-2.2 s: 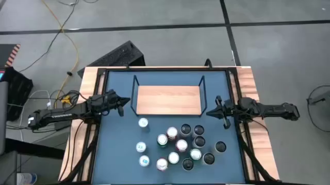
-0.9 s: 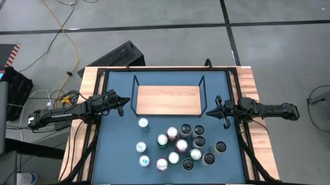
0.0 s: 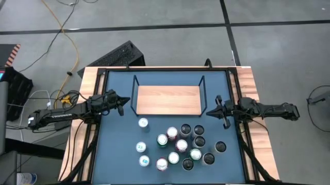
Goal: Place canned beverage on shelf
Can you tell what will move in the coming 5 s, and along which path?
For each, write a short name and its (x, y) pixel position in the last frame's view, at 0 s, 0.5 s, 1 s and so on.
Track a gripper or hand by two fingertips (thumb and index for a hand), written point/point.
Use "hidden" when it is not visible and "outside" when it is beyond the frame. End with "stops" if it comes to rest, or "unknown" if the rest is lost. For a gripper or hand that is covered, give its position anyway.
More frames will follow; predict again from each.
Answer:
robot's left gripper: (131, 99)/(131, 99) (130, 98)/(130, 98) (131, 98)/(131, 98) (130, 98)/(130, 98) (130, 98)/(130, 98) (131, 98)/(131, 98) (123, 88)/(123, 88) (113, 66)/(113, 66) (136, 70)/(133, 75) (144, 96)/(143, 102) (143, 111)/(143, 117)
robot's right gripper: (207, 114)/(207, 114) (207, 113)/(207, 113) (207, 113)/(207, 113) (207, 113)/(207, 113) (207, 113)/(207, 113) (207, 113)/(207, 113) (219, 102)/(219, 102) (250, 81)/(250, 81) (259, 74)/(260, 66) (240, 82)/(238, 72) (236, 84)/(235, 75)

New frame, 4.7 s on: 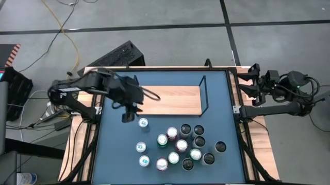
robot's left gripper: (144, 105)/(143, 111) (144, 115)/(144, 120) (143, 108)/(147, 112) (144, 114)/(149, 118) (142, 117)/(149, 122) (141, 119)/(148, 125) (140, 118)/(147, 124) (139, 119)/(146, 126) (141, 120)/(147, 126) (138, 119)/(145, 125) (138, 121)/(146, 125)
robot's right gripper: (237, 84)/(236, 75) (234, 86)/(233, 78) (233, 87)/(232, 79) (232, 87)/(231, 79) (231, 89)/(230, 80) stops

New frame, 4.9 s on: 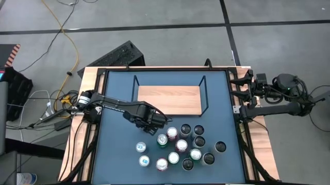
robot's left gripper: (138, 121)/(145, 126) (138, 120)/(146, 124) (137, 119)/(145, 124) (137, 120)/(147, 125) (137, 123)/(146, 129) (138, 123)/(147, 129) (138, 122)/(147, 128) (138, 121)/(147, 127) (139, 122)/(146, 126) (144, 125)/(151, 130) (151, 113)/(153, 121)

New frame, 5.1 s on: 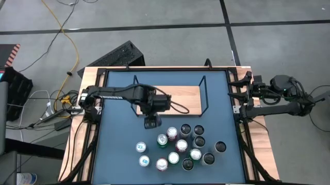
slim light-blue can with silver top: hidden (149, 100) (149, 93) (149, 86) (150, 84) (147, 85) stops
human hand: outside outside outside outside (121, 184)/(116, 180) outside (113, 184)/(110, 181) (117, 184)/(113, 180) (121, 183)/(116, 178) (125, 182)/(119, 177) (124, 183)/(118, 177)
robot's left gripper: (152, 110)/(153, 119) (150, 91)/(147, 99) (150, 80)/(146, 87) (151, 77)/(146, 84) (153, 74)/(148, 81) (150, 73)/(146, 80) (146, 77)/(141, 83) (148, 77)/(142, 82) (147, 77)/(140, 82) (149, 76)/(143, 81) (148, 79)/(141, 84)
robot's right gripper: (227, 93)/(227, 84) (227, 93)/(227, 84) (227, 88)/(228, 80) (227, 88)/(228, 80) (227, 86)/(229, 78) (228, 84)/(230, 76) (229, 80)/(232, 73) stops

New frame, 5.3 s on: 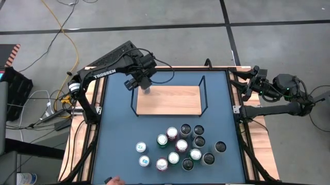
human hand: (124, 183)/(118, 177) (124, 182)/(119, 176) (127, 182)/(121, 175) (133, 183)/(124, 175) (125, 184)/(123, 180) outside outside outside outside outside outside
robot's left gripper: (148, 79)/(141, 84) (147, 79)/(140, 84) (147, 80)/(140, 84) (147, 80)/(139, 84) (147, 79)/(139, 83) (148, 79)/(141, 85) (148, 80)/(141, 86) (149, 80)/(142, 86) (149, 77)/(141, 85) (147, 66)/(142, 76) (157, 70)/(159, 83)

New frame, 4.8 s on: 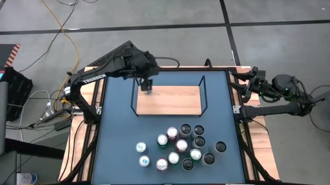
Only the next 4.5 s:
robot's left gripper: (152, 66)/(153, 78) (159, 74)/(160, 86) (157, 79)/(156, 90) (151, 78)/(151, 88) (150, 76)/(149, 87) (154, 78)/(153, 88) (153, 85)/(153, 86) (151, 84)/(151, 84) stops

